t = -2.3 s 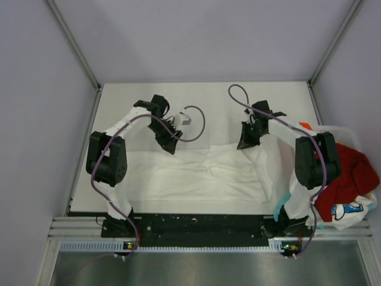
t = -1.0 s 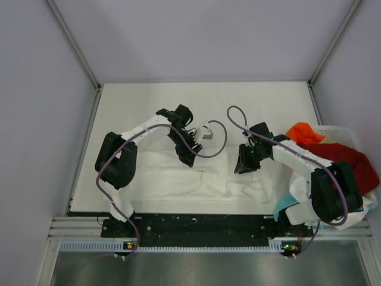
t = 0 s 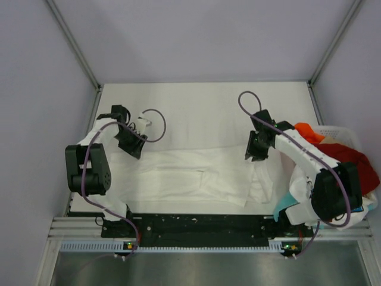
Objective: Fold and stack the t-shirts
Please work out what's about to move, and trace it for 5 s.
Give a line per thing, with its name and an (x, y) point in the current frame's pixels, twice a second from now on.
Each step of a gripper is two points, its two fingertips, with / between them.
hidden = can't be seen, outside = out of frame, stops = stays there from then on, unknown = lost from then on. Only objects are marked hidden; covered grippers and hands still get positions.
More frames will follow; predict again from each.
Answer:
white floral t-shirt: (194, 175) (194, 169) (194, 163) (194, 159) stops
robot's left gripper: (133, 153)/(140, 158) (123, 165)/(131, 169) (120, 154)/(129, 158) (118, 165)/(127, 171) (118, 169)/(125, 176) (118, 168)/(124, 175) (117, 166)/(122, 174) (116, 170)/(116, 170) stops
robot's right gripper: (248, 158)/(253, 160) (247, 144)/(251, 145) (247, 118)/(253, 119) (252, 156)/(260, 158) (247, 170)/(255, 172) (251, 167)/(251, 167) (248, 156)/(249, 156) (252, 153)/(252, 153) (253, 159)/(259, 160) (247, 112)/(254, 112) (247, 117)/(249, 117)

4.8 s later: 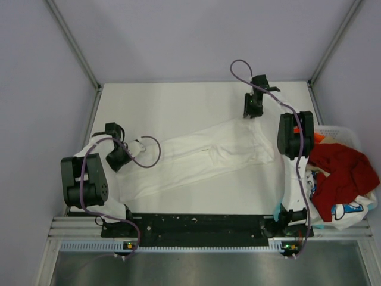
white floral t-shirt: (194, 159) (196, 155) (196, 154) (197, 152) (197, 138) (197, 138) (204, 142) (207, 142) (210, 142) (212, 141) (215, 138)
robot's left gripper: (117, 171)/(117, 171) (117, 172)/(117, 172) (117, 174)/(117, 174) (116, 170)/(119, 173) (128, 151)/(132, 155) (146, 163)/(149, 168) (162, 179)/(163, 185) (170, 171)/(170, 183) (167, 190)/(163, 203) (168, 191)/(166, 196) (166, 198)/(166, 198)
robot's right gripper: (245, 117)/(251, 117) (246, 108)/(246, 108) (249, 108)/(258, 109) (255, 142)/(255, 142) (240, 102)/(241, 102) (247, 97)/(248, 98) (236, 101)/(237, 102) (234, 93)/(244, 97) (220, 186)/(219, 168) (219, 214)/(211, 198) (211, 204)/(211, 204)

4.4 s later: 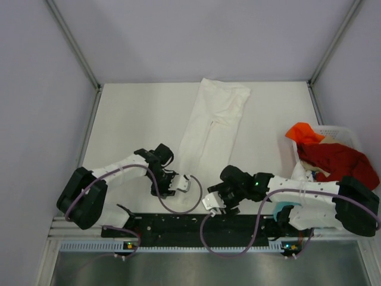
white floral t-shirt: (211, 142) (214, 139) (216, 136) (216, 129) (217, 127) (217, 126) (217, 126) (217, 126) (217, 126) (216, 144) (214, 148)
robot's left gripper: (168, 191)/(165, 199) (167, 197)/(167, 197) (177, 172)/(177, 172) (189, 134)/(189, 134) (192, 129)/(192, 129) (187, 105)/(193, 113) (187, 141)/(187, 153) (187, 149)/(186, 161) (187, 156)/(187, 156) (176, 167)/(176, 167) (183, 143)/(183, 143)
robot's right gripper: (221, 213)/(213, 196) (211, 209)/(210, 209) (220, 175)/(220, 174) (230, 141)/(230, 141) (233, 139)/(234, 139) (248, 130)/(254, 130) (230, 168)/(233, 157) (228, 168)/(229, 163) (231, 166)/(231, 165) (233, 172)/(233, 172) (242, 151)/(242, 151)

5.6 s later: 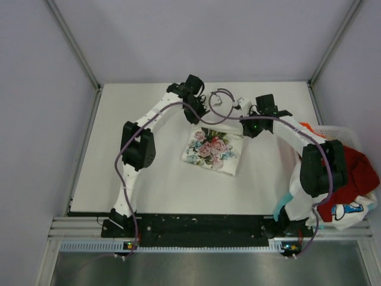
white floral t-shirt: (214, 148) (217, 144) (217, 144) (215, 143) (201, 136) (149, 128) (127, 123) (124, 122) (121, 120) (113, 122) (113, 122)
robot's left gripper: (196, 123)/(196, 123) (187, 99)/(193, 107) (189, 119)/(200, 124) (196, 125)/(199, 125) (186, 123)/(186, 123) (123, 119)/(123, 119) (92, 99)/(102, 106) (134, 104)/(135, 104) (149, 131)/(149, 131) (134, 139)/(134, 139) (152, 133)/(155, 136)
robot's right gripper: (246, 133)/(246, 133) (256, 120)/(262, 118) (244, 136)/(250, 137) (240, 135)/(243, 136) (240, 126)/(256, 128) (245, 129)/(264, 128) (247, 128)/(266, 127) (247, 129)/(266, 128) (248, 132)/(268, 130) stops

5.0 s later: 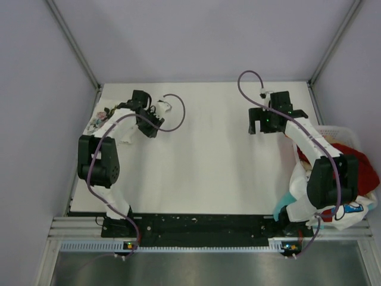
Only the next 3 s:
robot's left gripper: (152, 133)/(155, 136) (152, 115)/(152, 116) (136, 113)/(136, 113) (136, 116)/(137, 117) (147, 116)/(157, 124) (147, 142)/(161, 154) (137, 150)/(153, 161)
robot's right gripper: (250, 131)/(269, 130) (251, 130)/(271, 128) (252, 130)/(272, 127) (253, 130)/(273, 127) (254, 130)/(274, 126) (254, 130)/(275, 129) (258, 148)/(278, 148)

